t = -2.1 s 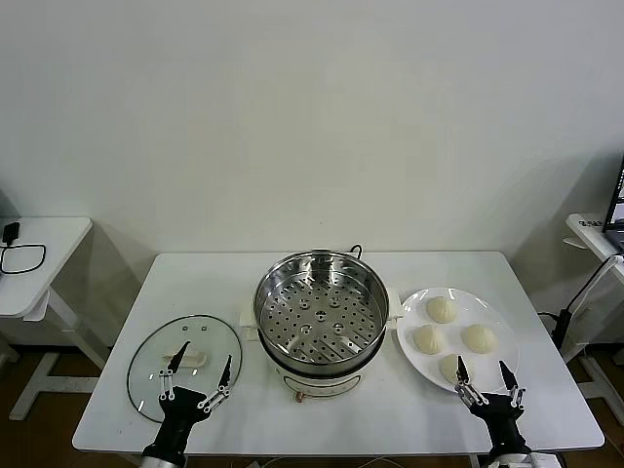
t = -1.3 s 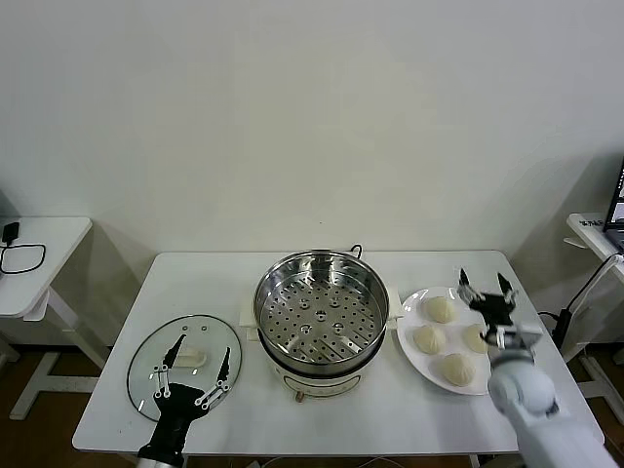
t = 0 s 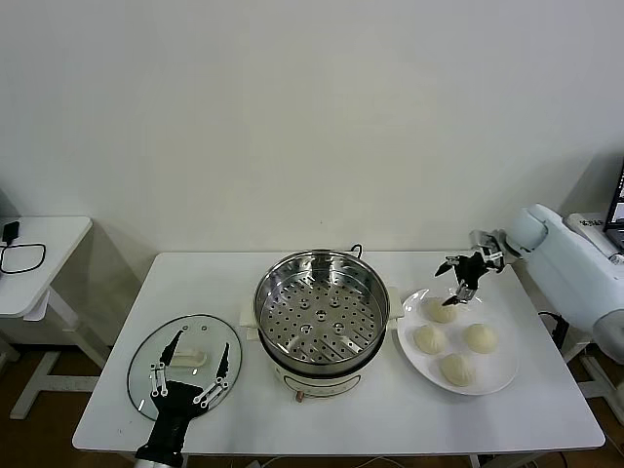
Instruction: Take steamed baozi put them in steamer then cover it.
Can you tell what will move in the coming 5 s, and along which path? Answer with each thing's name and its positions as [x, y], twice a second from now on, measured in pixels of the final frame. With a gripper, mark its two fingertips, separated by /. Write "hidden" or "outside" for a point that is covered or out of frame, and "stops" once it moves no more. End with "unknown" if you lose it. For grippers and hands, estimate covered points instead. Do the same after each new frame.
white baozi: [441, 309] [441, 309] [440, 309] [435, 307] [429, 275] [369, 255] [332, 262] [320, 280] [317, 284] stops
robot's left gripper: [178, 333]/[227, 346] [179, 335]/[228, 347] [177, 335]/[226, 347] [177, 334]/[226, 346] [176, 331]/[226, 343] [174, 328]/[224, 340] [170, 326]/[222, 338] [167, 325]/[219, 336] [165, 324]/[217, 335] [170, 323]/[222, 335] [170, 323]/[222, 335]
robot's right gripper: [443, 278]/[451, 308] [447, 290]/[460, 318] [441, 294]/[454, 322] [440, 299]/[452, 321] [423, 263]/[438, 283] [354, 236]/[378, 249] [320, 263]/[345, 269] [312, 281]/[337, 285] [308, 276]/[343, 283] [355, 237]/[383, 262] [411, 273]/[428, 303]

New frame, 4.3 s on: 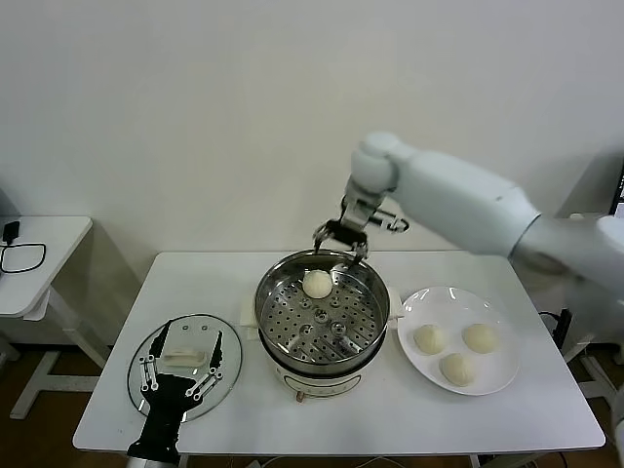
white baozi: [429, 338] [429, 338] [429, 338] [429, 338] [429, 338] [429, 329] [417, 295] [352, 277] [303, 288] [290, 311] [290, 313]
robot's left gripper: [167, 324]/[219, 335] [171, 323]/[223, 335] [167, 325]/[220, 336] [166, 326]/[219, 337] [163, 327]/[216, 337] [161, 324]/[214, 334] [168, 317]/[221, 328] [173, 313]/[226, 324] [174, 310]/[227, 321] [171, 311]/[224, 321] [168, 311]/[221, 322]
robot's right gripper: [327, 248]/[361, 266] [397, 255]/[417, 285] [419, 298]/[435, 328] [426, 319]/[440, 349] [429, 325]/[442, 354] [431, 322]/[442, 346] [422, 269]/[436, 293] [350, 253]/[365, 277] [299, 281]/[314, 304] [290, 300]/[305, 324] [290, 293]/[308, 324]

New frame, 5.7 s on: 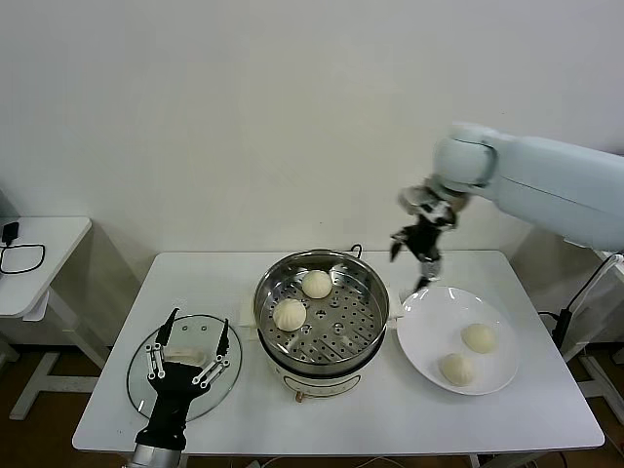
white baozi: [457, 369] [457, 369] [457, 369] [440, 337] [422, 306] [402, 285] [370, 307] [338, 329] [330, 339] stops
robot's right gripper: [406, 265]/[428, 296] [450, 323]/[475, 354] [455, 346]/[478, 378] [455, 355]/[472, 382] [450, 332]/[467, 358] [390, 264]/[415, 285] [337, 293]/[371, 301] [322, 329]/[355, 325] [317, 344]/[352, 335] [318, 306]/[358, 306] [403, 248]/[429, 278]

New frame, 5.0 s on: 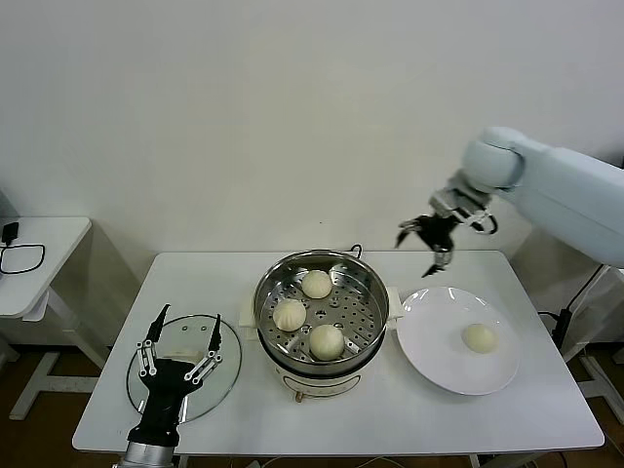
white baozi: [480, 337] [480, 337] [480, 337] [480, 337] [472, 326] [431, 284] [377, 275] [357, 293] [355, 303] stops
robot's left gripper: [165, 308]/[218, 318] [161, 311]/[215, 320] [162, 313]/[215, 322] [160, 313]/[212, 322] [161, 312]/[214, 321] [164, 307]/[217, 316] [161, 303]/[215, 313] [158, 302]/[212, 310] stops
robot's right gripper: [403, 248]/[429, 278] [463, 283]/[478, 314] [477, 317]/[490, 348] [476, 323]/[487, 353] [477, 322]/[486, 346] [430, 271]/[442, 294] [370, 264]/[384, 287] [352, 286]/[367, 307] [353, 291]/[368, 313] [345, 290]/[365, 318] [311, 242]/[325, 278]

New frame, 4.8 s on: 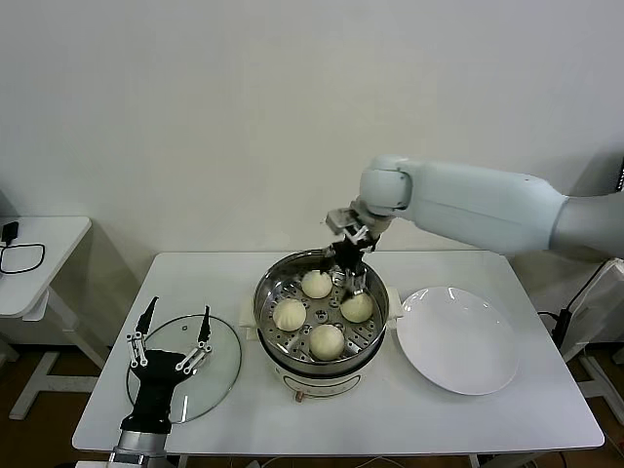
glass lid with white handle: [184, 369] [184, 369] [184, 369] [184, 369] [184, 369] [184, 369] [184, 368] [185, 366] [167, 355] [161, 296] [230, 284]
robot's left gripper: [153, 301]/[207, 309] [157, 304]/[207, 317] [165, 321]/[201, 339] [164, 349]/[180, 370] [169, 347]/[179, 366] [176, 339]/[184, 357] [184, 328]/[191, 347] [187, 329]/[191, 339] [177, 329]/[178, 332] [150, 267]/[153, 270] [226, 232]/[229, 236]
robot's right gripper: [329, 274]/[349, 304] [322, 171]/[310, 209] [439, 169]/[401, 184] [505, 235]/[463, 239] [514, 265]/[473, 266] [512, 274]/[471, 276] [509, 280]/[468, 281] [501, 288]/[461, 289] [499, 293]/[459, 294] [490, 313]/[451, 314] [486, 326]/[448, 327]

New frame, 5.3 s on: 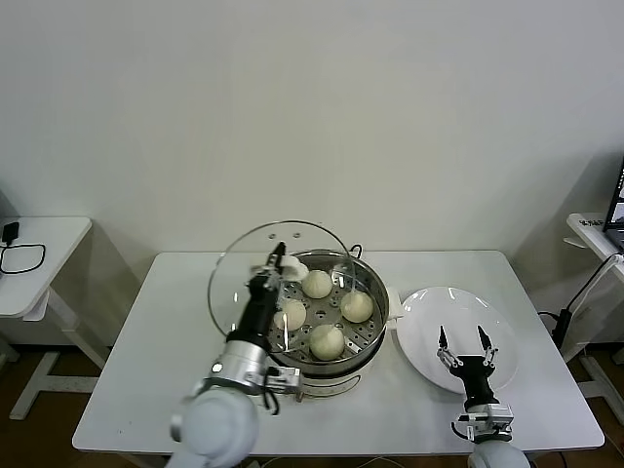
glass lid with white handle: [282, 286] [312, 296] [322, 302] stops
robot's left gripper: [277, 242]/[279, 246] [320, 255]/[321, 259] [331, 260]/[331, 265] [332, 265]/[332, 269] [331, 265]/[330, 269] [331, 269]/[330, 273] [329, 264]/[328, 278] [326, 272]/[325, 292] [288, 267]/[301, 297] [210, 263]/[251, 283] [172, 294]/[215, 302]

